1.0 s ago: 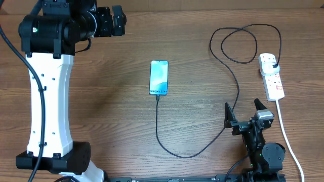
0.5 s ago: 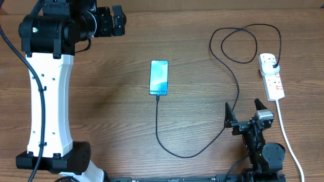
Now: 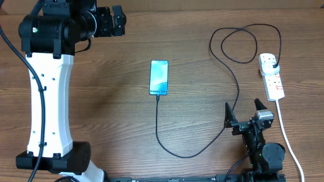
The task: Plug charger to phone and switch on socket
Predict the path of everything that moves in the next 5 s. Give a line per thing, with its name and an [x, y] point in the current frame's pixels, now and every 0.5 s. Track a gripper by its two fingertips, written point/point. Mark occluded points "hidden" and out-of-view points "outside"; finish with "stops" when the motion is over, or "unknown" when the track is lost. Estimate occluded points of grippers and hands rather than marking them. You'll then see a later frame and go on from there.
robot's left gripper: [96, 22]/[127, 20] [94, 24]/[125, 21] [88, 45]/[119, 42] [78, 72]/[110, 70] [72, 107]/[103, 103] [74, 110]/[104, 106] [80, 112]/[108, 110] [78, 110]/[106, 107] [75, 106]/[102, 102] [77, 108]/[104, 104] [78, 108]/[106, 105]

